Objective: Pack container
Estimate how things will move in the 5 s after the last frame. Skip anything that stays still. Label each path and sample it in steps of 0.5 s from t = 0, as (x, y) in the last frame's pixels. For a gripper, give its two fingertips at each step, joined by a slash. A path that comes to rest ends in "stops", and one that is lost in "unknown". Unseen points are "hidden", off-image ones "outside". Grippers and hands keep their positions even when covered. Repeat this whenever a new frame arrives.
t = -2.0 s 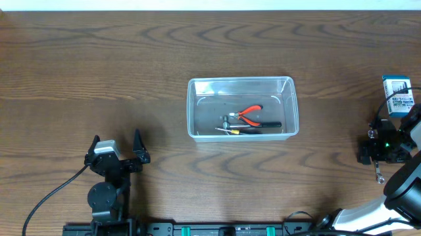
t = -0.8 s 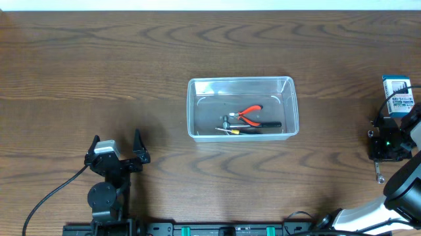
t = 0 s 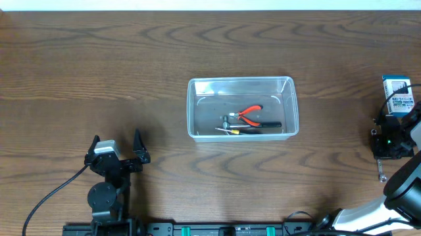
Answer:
silver wrench: (378, 155) (337, 132) (296, 110) (263, 94) (256, 107) (253, 115) stops
robot's right gripper: (377, 154)/(378, 154) (377, 104)/(378, 104) (289, 75)/(290, 75) (259, 101)/(259, 100) (253, 110)/(253, 109) (248, 123)/(251, 110) (243, 82)/(259, 56) (319, 50)/(355, 33) (408, 63)/outside (418, 85)/outside (391, 103)/outside

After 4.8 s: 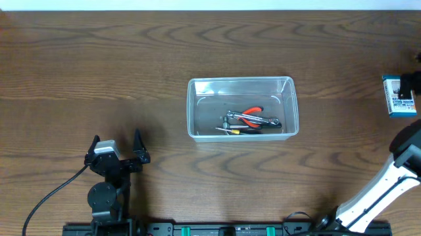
blue and white box: (399, 96) (399, 96) (399, 96) (399, 96) (399, 96) (399, 96) (399, 96) (399, 96) (401, 81) (403, 66) (390, 46)
robot's right gripper: (403, 95)/outside (390, 100)/(420, 101) (391, 94)/outside (386, 98)/(416, 99) (390, 101)/(420, 103) (387, 102)/(416, 103) (387, 102)/(415, 102) (387, 102)/(413, 102) (388, 98)/(410, 97) (394, 91)/(414, 90) (381, 52)/(404, 47)

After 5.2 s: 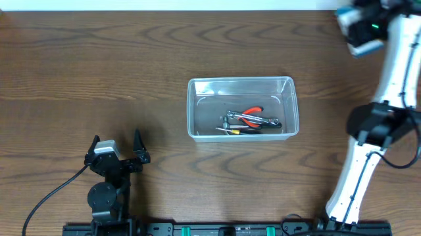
blue and white box: (360, 30) (259, 47) (221, 87) (224, 102) (228, 119) stops
robot's right gripper: (347, 37)/(368, 27) (260, 57)/(272, 37) (224, 95)/(229, 75) (230, 118)/(234, 100) (231, 128)/(236, 109) (227, 120)/(234, 96) (252, 42)/(279, 12) (337, 38)/(394, 18) (359, 106)/(416, 107) (355, 167)/(402, 171) (342, 179)/(386, 184)

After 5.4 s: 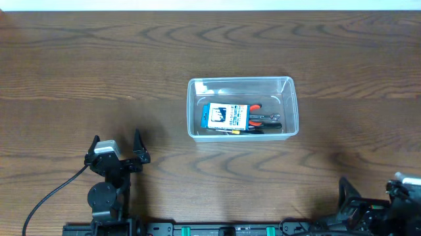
robot's right gripper: (342, 176)/(386, 181) (341, 149)/(390, 148) (330, 129)/(376, 126) (322, 122)/(365, 120) (315, 125)/(355, 122) (307, 132)/(343, 129) stops

